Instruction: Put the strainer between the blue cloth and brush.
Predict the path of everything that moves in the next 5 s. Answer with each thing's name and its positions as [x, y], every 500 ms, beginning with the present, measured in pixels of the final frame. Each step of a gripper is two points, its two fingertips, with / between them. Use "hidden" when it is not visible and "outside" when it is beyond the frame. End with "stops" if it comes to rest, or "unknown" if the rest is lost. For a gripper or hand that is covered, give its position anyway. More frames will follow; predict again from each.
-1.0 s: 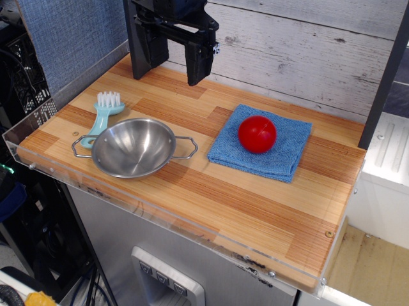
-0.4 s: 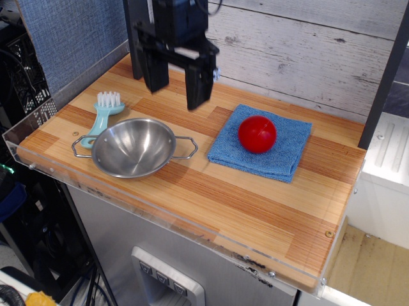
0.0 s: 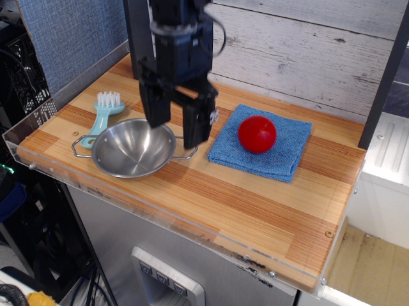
steel two-handled bowl: [134, 148] [137, 147] [140, 147] [147, 139] [158, 128] [166, 116] [155, 112] [158, 106] [160, 117] [168, 119] [170, 119]
black robot gripper: [158, 126]/[194, 146] [159, 145]/[190, 165] [161, 164]/[187, 184] [166, 151]/[186, 168] [175, 131]/[194, 144] [171, 96]/[184, 104] [171, 91]/[180, 98] [181, 97]/[191, 103] [182, 104]/[203, 113] [177, 84]/[211, 100] [175, 52]/[212, 68]

